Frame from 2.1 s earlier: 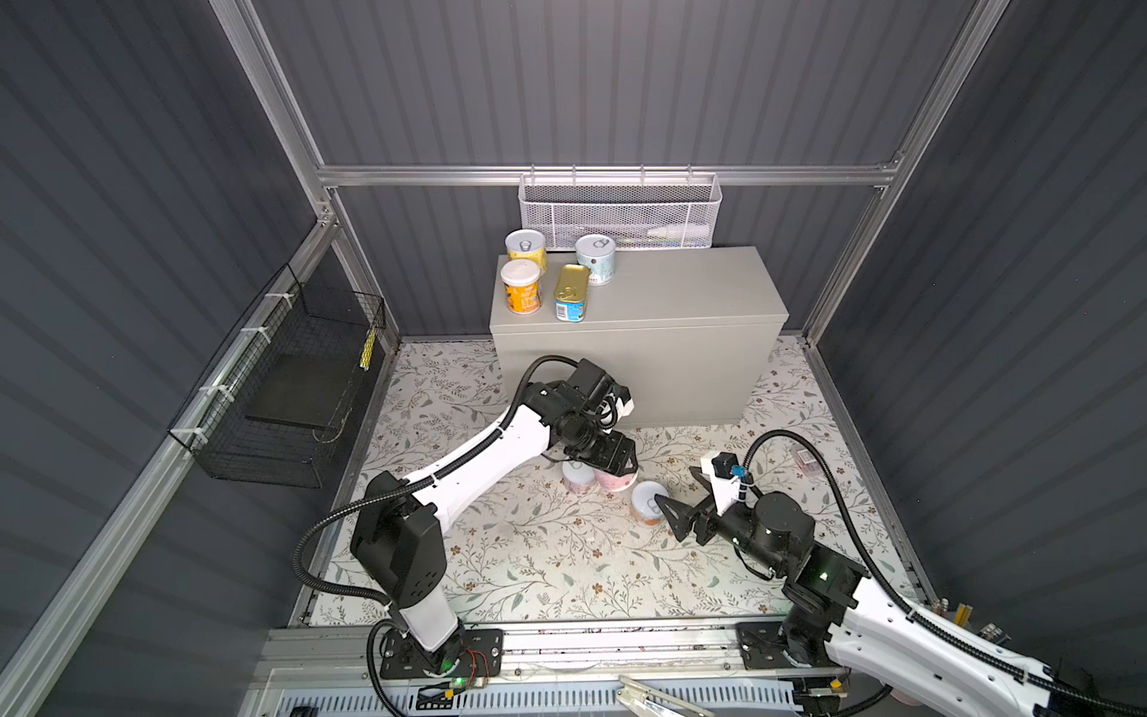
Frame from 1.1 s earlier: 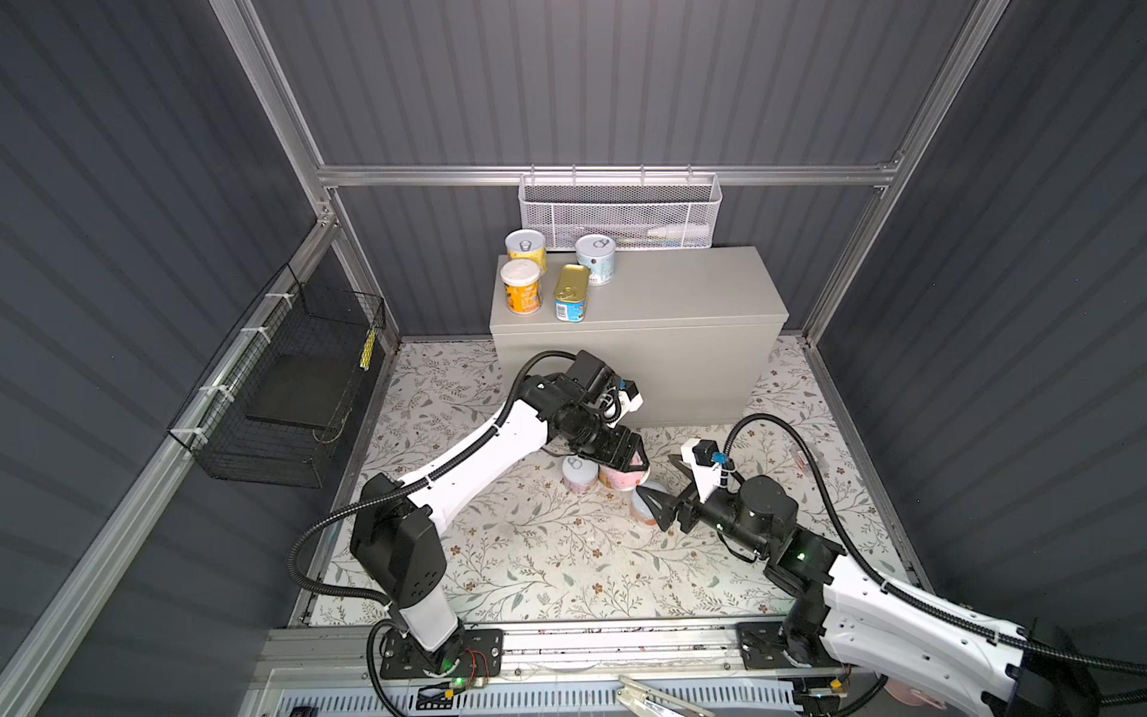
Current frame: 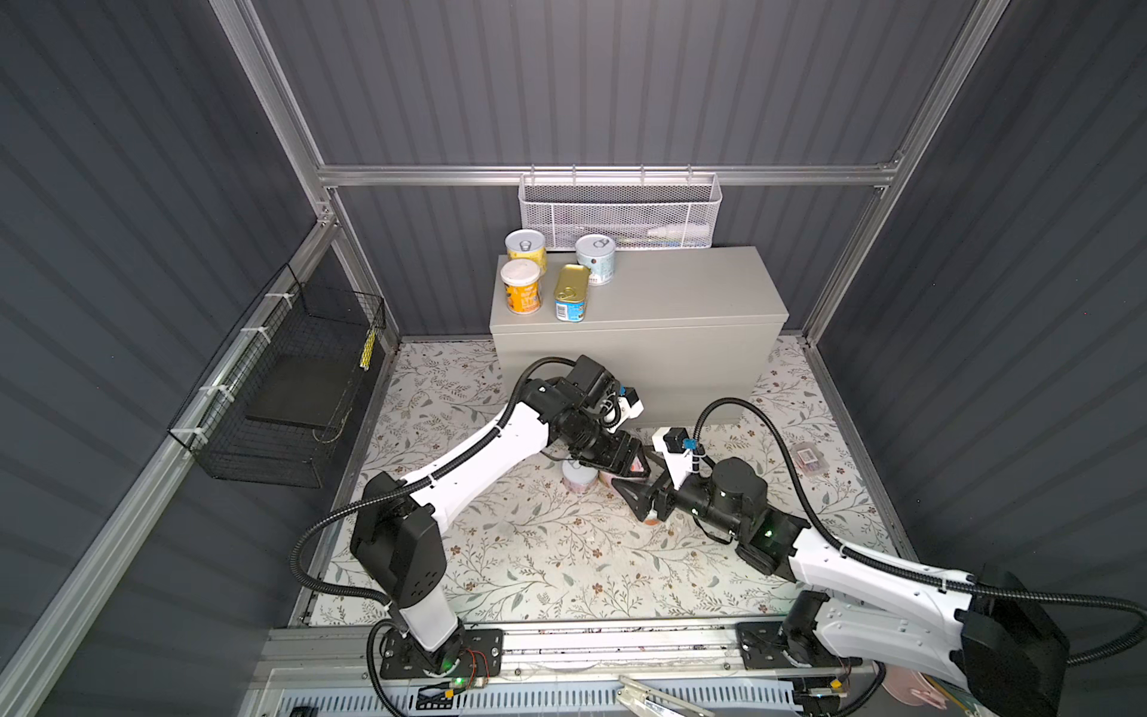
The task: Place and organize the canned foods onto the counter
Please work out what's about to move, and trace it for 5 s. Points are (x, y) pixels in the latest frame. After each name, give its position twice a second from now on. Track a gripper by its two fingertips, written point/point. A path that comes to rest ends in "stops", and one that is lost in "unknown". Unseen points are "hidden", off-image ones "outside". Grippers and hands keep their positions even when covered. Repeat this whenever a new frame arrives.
pink can: (624, 475) (626, 475) (628, 475) (630, 475) (633, 475) (636, 475) (638, 473) (641, 465) (652, 448) (660, 411) (680, 342)
robot's left gripper: (621, 467)/(648, 475) (619, 468)/(647, 475) (621, 468)/(648, 475) (620, 470)/(647, 477) (614, 469)/(651, 477) (612, 469)/(650, 478) (601, 464)/(641, 473) (556, 446)/(601, 458) (521, 477)/(567, 484) (531, 483)/(573, 496) (540, 475)/(580, 491)
robot's right gripper: (612, 482)/(640, 449) (606, 480)/(627, 452) (602, 481)/(622, 453) (602, 481)/(621, 454) (607, 481)/(627, 456) (609, 483)/(629, 458) (612, 480)/(633, 457) (620, 478)/(644, 457) (630, 457)/(655, 439) (633, 425)/(660, 406) (648, 356)/(678, 340)

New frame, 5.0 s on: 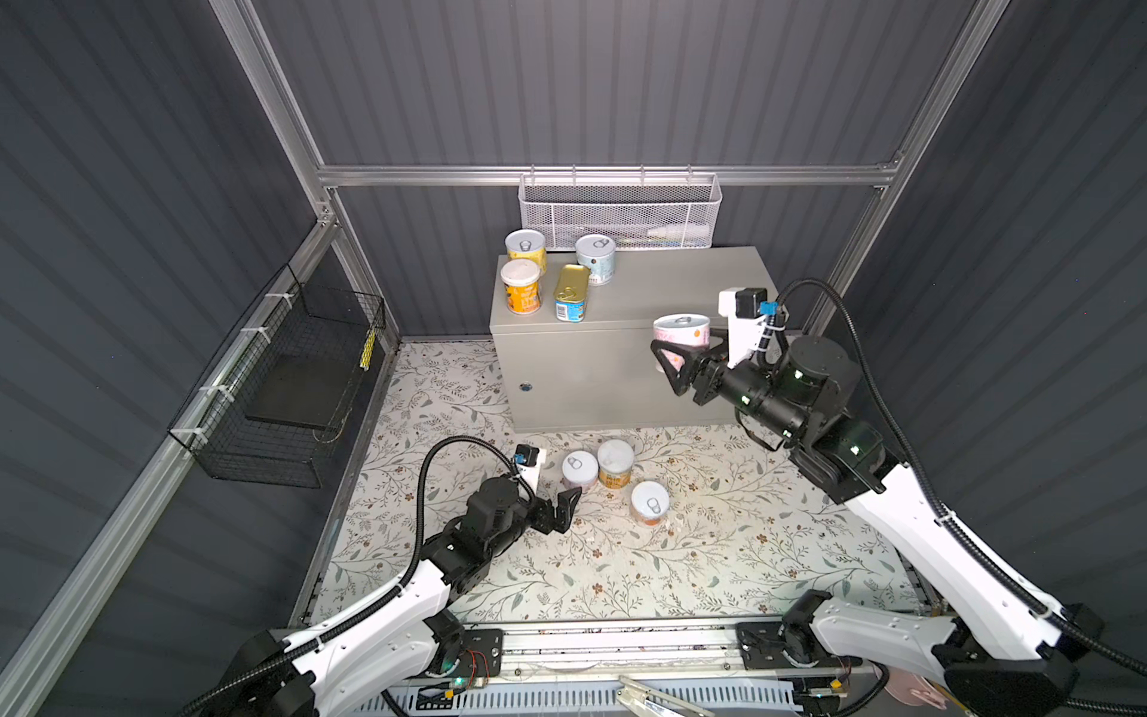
pink can: (681, 337) (672, 280) (659, 268) (649, 263) stops
robot's left gripper: (540, 475)/(580, 490) (534, 473)/(575, 488) (532, 474)/(573, 488) (531, 479)/(573, 492) (530, 478)/(572, 492) (531, 481)/(572, 494) (531, 480)/(573, 493) (537, 487)/(578, 498) (544, 488)/(584, 498) (549, 485)/(590, 491) (587, 473)/(632, 478)
robot's right gripper: (649, 350)/(679, 334) (645, 284)/(674, 273) (630, 269)/(658, 257) (625, 260)/(654, 249) (619, 247)/(657, 234) (655, 254)/(700, 240) (695, 356)/(739, 342) (700, 417)/(741, 413) (730, 433)/(776, 434) (733, 454)/(777, 455) (712, 466)/(751, 465)

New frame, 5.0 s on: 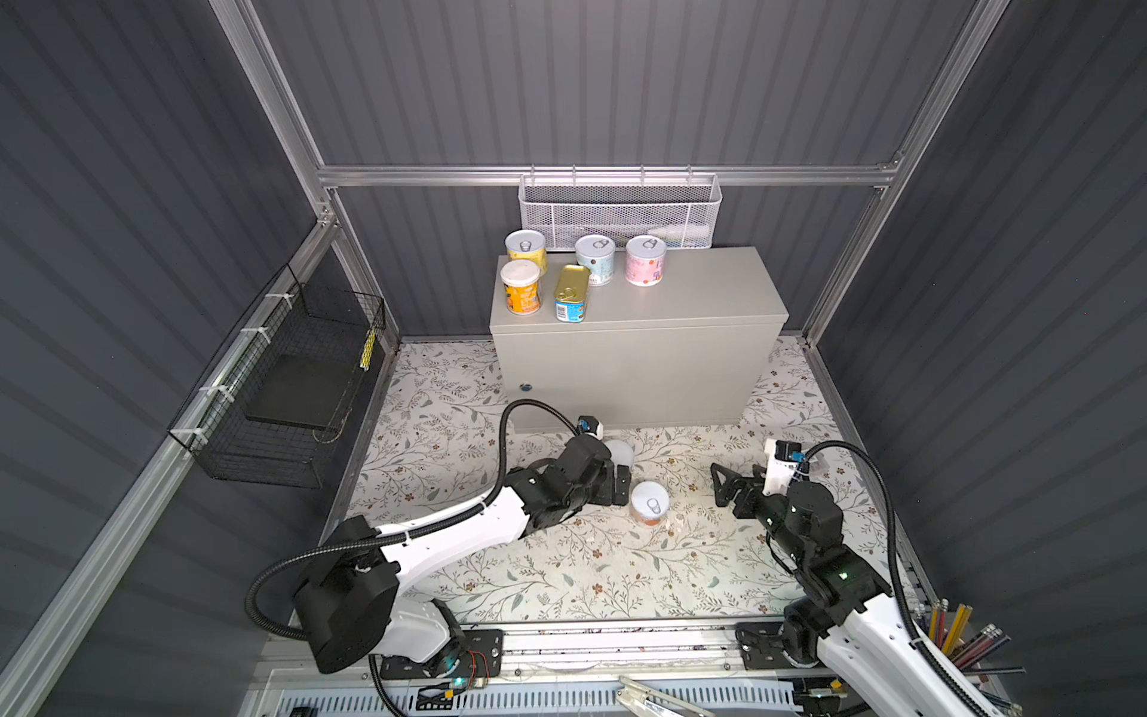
white can with orange fruit label: (649, 502) hidden hidden hidden hidden hidden hidden hidden hidden (586, 497) (585, 497)
robot's left gripper: (585, 472)/(630, 477) (624, 491)/(670, 504) (625, 499)/(670, 514) (633, 496)/(667, 510) (633, 494)/(666, 507) (635, 494)/(668, 507) (635, 482)/(669, 493) (599, 471)/(633, 477) (581, 477)/(615, 481) (566, 491)/(598, 494) (565, 488)/(596, 491)
robot's right gripper: (713, 465)/(753, 465) (710, 470)/(746, 464) (714, 471)/(751, 466) (716, 470)/(754, 466) (714, 471)/(753, 467) (713, 470)/(752, 467) (713, 470)/(751, 467) (708, 475)/(744, 472) (698, 476)/(732, 474) (678, 497)/(716, 489) (663, 517)/(700, 500)

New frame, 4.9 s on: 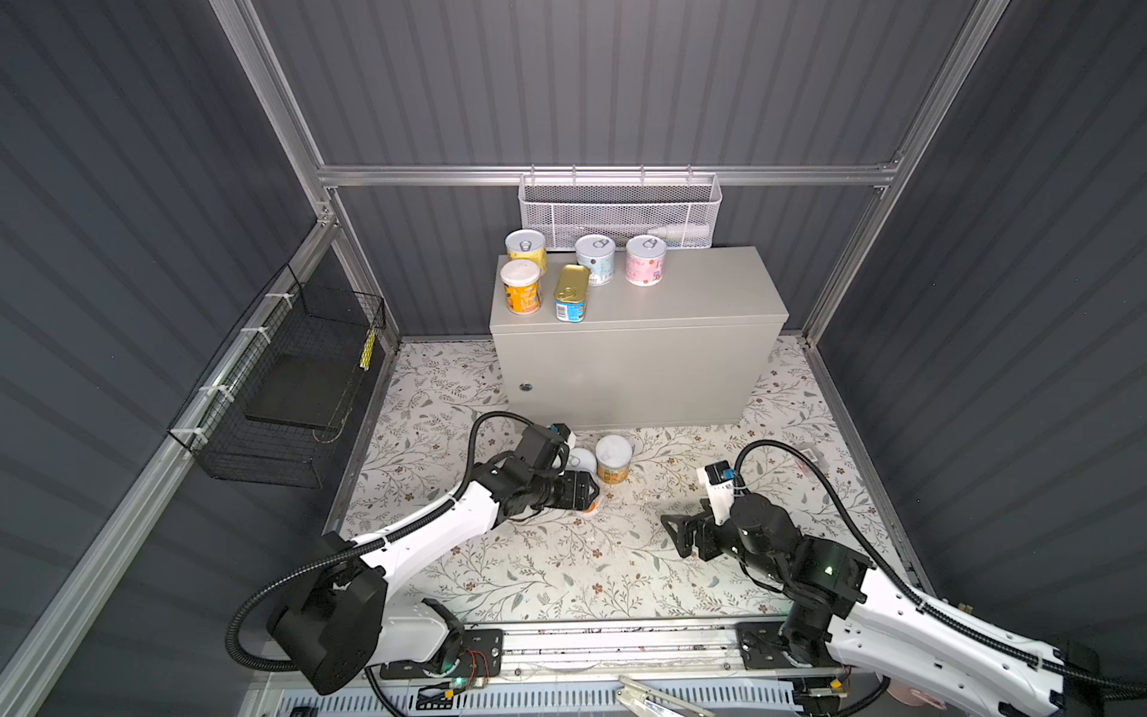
white can with orange fruit label: (584, 497) (594, 497) (613, 498) stops
robot's left gripper: (565, 489)/(596, 491) (578, 483)/(607, 487) (596, 488)/(621, 492) (600, 489)/(624, 493) stops
robot's right gripper: (662, 517)/(699, 501) (648, 525)/(683, 503) (629, 524)/(663, 494) (609, 524)/(643, 491) (605, 515)/(636, 484) (603, 514)/(634, 484) (602, 514)/(630, 487) (600, 512)/(629, 485) (599, 510)/(627, 483) stops

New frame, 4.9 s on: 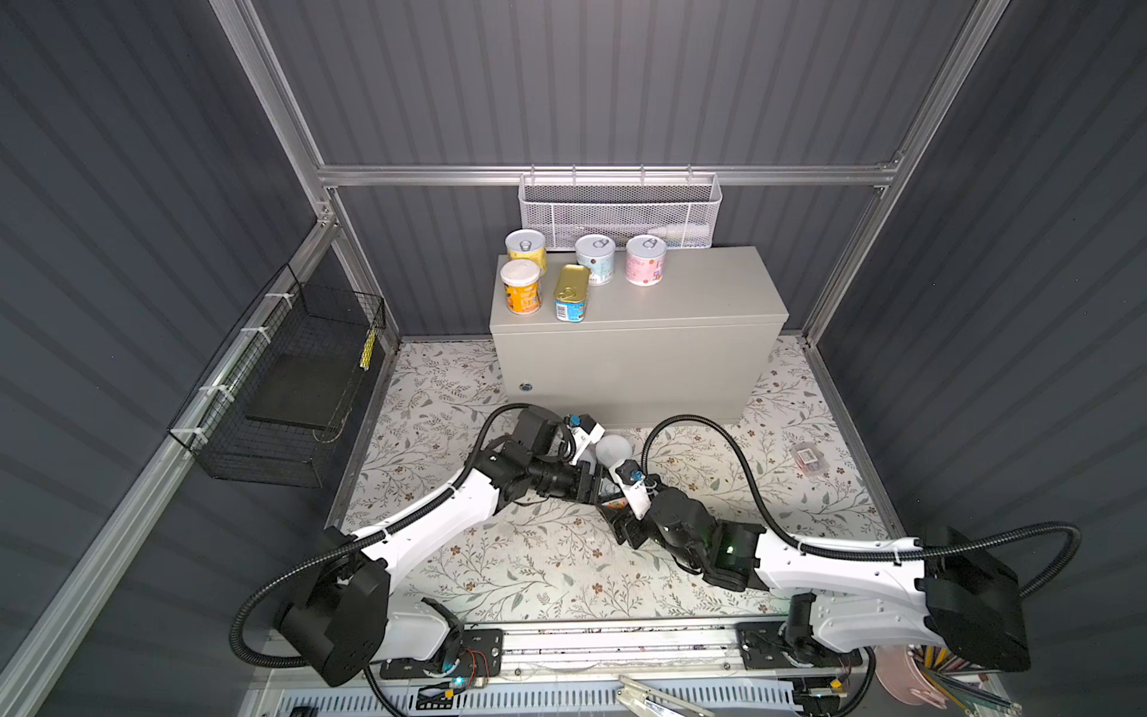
white can with orange fruit label: (615, 495) (628, 493) (642, 492) (656, 493) (673, 498) (681, 479) (687, 403) (668, 320) (644, 276) (636, 270) (631, 277)
robot's left gripper: (606, 491)/(627, 493) (603, 490)/(632, 493) (607, 486)/(636, 489) (583, 466)/(617, 472) (554, 484)/(592, 488) (570, 478)/(604, 489) (575, 478)/(607, 492) (570, 472)/(603, 486) stops
robot's right gripper: (596, 504)/(623, 478) (599, 503)/(626, 478) (611, 505)/(638, 481) (636, 499)/(665, 481) (654, 500)/(683, 486) (661, 489)/(692, 477) (667, 412)/(699, 399) (640, 329)/(675, 311) (616, 280)/(651, 263) stops

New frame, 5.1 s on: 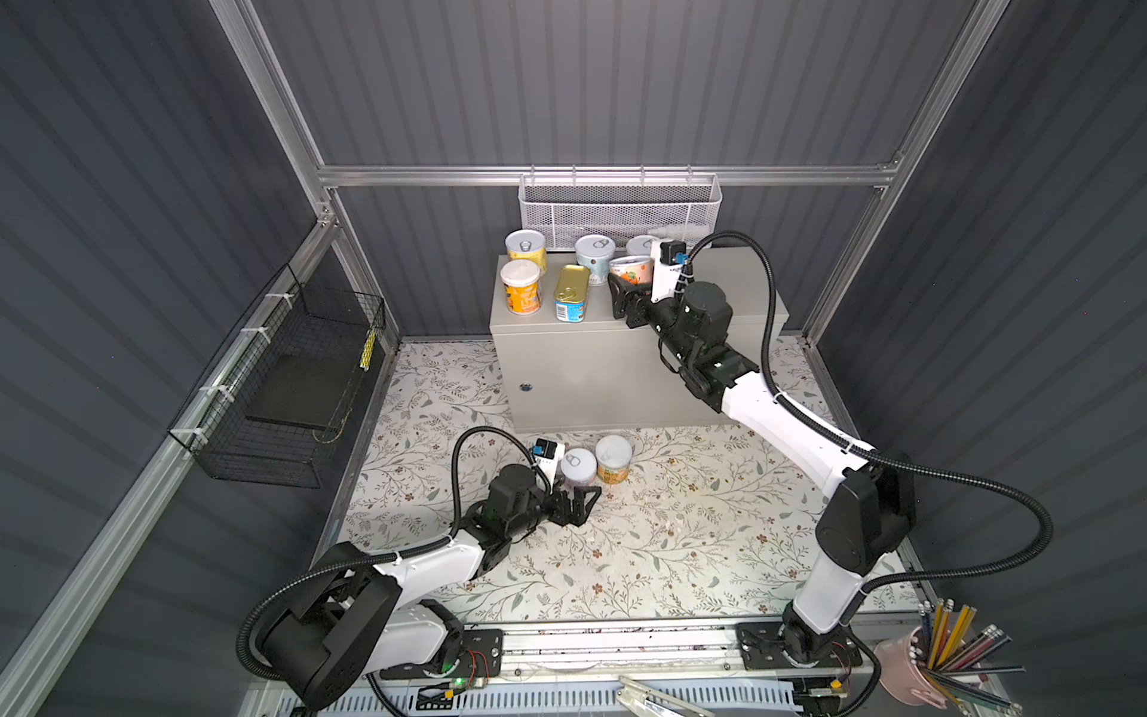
robot's left gripper: (566, 478)/(600, 490) (565, 479)/(600, 491) (551, 471)/(589, 478) (538, 468)/(580, 461) (531, 480)/(575, 473) (550, 462)/(593, 457) (593, 448)/(637, 448) (599, 444)/(644, 451) (597, 446)/(640, 454) (602, 448)/(640, 456) (605, 453)/(637, 461)
robot's right gripper: (608, 274)/(644, 264) (628, 271)/(676, 257) (727, 362)/(774, 352) (720, 430)/(760, 429) (698, 466)/(735, 467) (687, 479)/(720, 479) (696, 494)/(732, 492) (706, 499)/(742, 497) stops

